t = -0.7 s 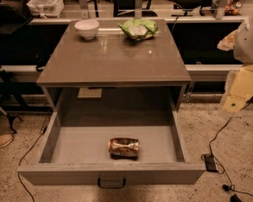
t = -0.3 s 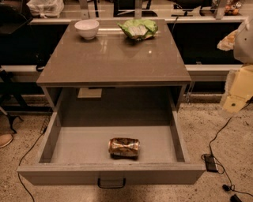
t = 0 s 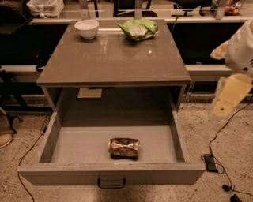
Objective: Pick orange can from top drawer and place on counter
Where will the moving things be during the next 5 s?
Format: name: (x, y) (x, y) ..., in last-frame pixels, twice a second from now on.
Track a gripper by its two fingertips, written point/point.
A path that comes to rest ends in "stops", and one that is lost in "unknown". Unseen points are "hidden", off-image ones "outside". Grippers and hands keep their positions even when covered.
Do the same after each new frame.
orange can: (124, 147) (124, 147) (124, 147) (124, 147) (124, 147) (124, 147) (124, 147) (126, 143) (128, 139) (133, 130) (143, 113)
robot gripper: (215, 118)/(211, 56) (179, 127)/(184, 78) (149, 133)/(161, 92) (127, 139)/(143, 101) (115, 148)/(132, 110) (114, 153)/(131, 117) (114, 159)/(130, 123) (119, 153)/(132, 125) (125, 148)/(134, 126) (132, 139)/(139, 121) (142, 123)/(149, 104)

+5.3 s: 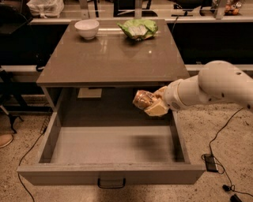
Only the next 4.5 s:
orange can: (149, 103) (146, 84) (143, 66) (138, 53) (131, 51) (124, 50) (120, 52) (122, 53) (124, 52) (121, 54)
robot gripper: (147, 113)/(155, 94) (144, 95)/(152, 74) (142, 77)/(149, 55) (137, 64)/(145, 43) (129, 61)/(137, 42) (121, 58)/(129, 42) (117, 60)/(125, 45) (113, 65)/(127, 37) (111, 67)/(128, 34) (120, 65)/(136, 31)

